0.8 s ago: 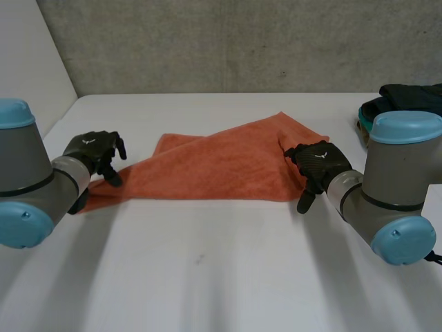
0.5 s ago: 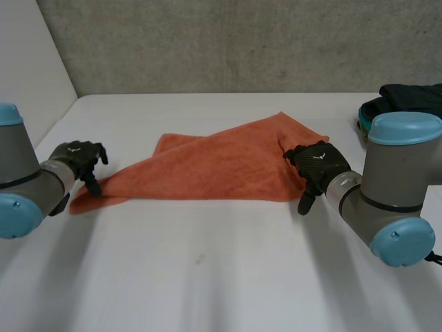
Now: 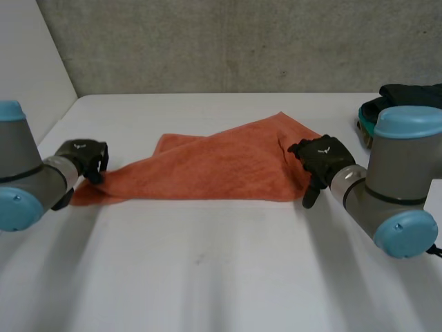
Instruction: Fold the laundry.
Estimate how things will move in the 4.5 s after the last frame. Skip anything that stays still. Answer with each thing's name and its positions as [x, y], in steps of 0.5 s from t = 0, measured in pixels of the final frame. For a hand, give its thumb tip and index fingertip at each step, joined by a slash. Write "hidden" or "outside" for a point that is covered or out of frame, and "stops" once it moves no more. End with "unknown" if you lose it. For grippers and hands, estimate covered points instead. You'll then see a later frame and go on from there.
orange towel: [222, 166] [224, 163] [220, 162] [216, 161] [218, 164] [202, 142] [194, 152] [242, 204] [238, 184] [234, 164]
left robot hand: [99, 182]/[103, 170] [157, 156]/[163, 144] [139, 151]/[144, 140] [121, 147]/[125, 137] [116, 131]/[120, 121] [128, 62]/[131, 50] [106, 68]/[108, 58] [84, 178]/[90, 171] [86, 189]/[92, 181] [88, 199]/[94, 191]
right robot hand: [307, 205]/[289, 150] [255, 161]/[218, 114] [272, 167]/[245, 133] [289, 172]/[272, 151] [339, 194]/[329, 147] [331, 198]/[323, 163] [347, 164]/[343, 151] [425, 196]/[410, 186] [413, 194]/[400, 184] [400, 192]/[390, 183]

